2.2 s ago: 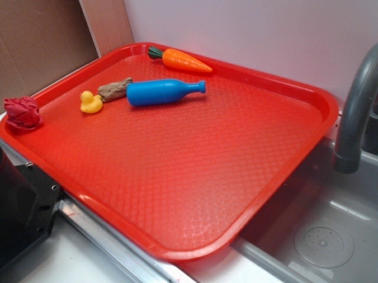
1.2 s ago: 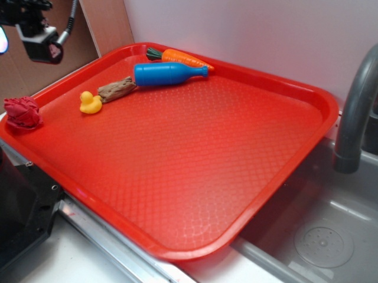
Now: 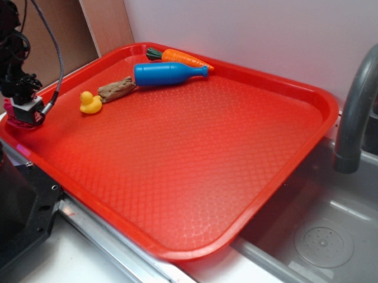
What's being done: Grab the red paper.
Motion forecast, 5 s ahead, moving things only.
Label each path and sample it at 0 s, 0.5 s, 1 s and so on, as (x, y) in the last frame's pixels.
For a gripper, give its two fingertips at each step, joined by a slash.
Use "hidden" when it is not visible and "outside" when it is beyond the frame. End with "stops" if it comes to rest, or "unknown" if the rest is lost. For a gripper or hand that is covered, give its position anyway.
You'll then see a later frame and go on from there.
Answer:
crumpled red paper: (23, 113) (25, 110) hidden hidden (53, 95) stops
black robot gripper: (0, 112)/(25, 122) (6, 111)/(33, 122) (21, 110)/(43, 119) (36, 78)/(49, 83) (35, 15)/(48, 18) (21, 44)/(43, 51) (18, 66)/(50, 75) (33, 73)/(74, 82) (37, 75)/(79, 79) (36, 78)/(77, 78) (30, 82)/(68, 84)

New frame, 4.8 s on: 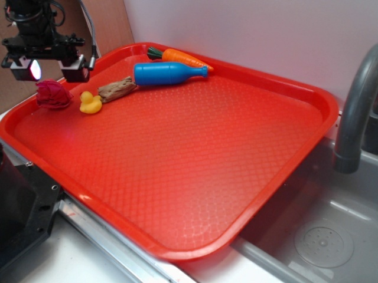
crumpled red paper: (53, 95) (52, 95) (47, 98) (49, 98) (51, 102) (53, 110) (53, 110) (53, 110) (54, 110) stops
yellow rubber duck: (91, 103) (92, 99) (99, 80) (113, 69) (119, 67) stops
black robot gripper: (32, 80)/(71, 81) (28, 85)/(64, 90) (27, 97)/(64, 104) (34, 96)/(65, 105) (39, 70)/(64, 77) (47, 14)/(61, 17) (53, 0)/(67, 3) (1, 64)/(32, 71) (12, 90)/(47, 102) (27, 95)/(58, 107) (35, 102)/(62, 112)

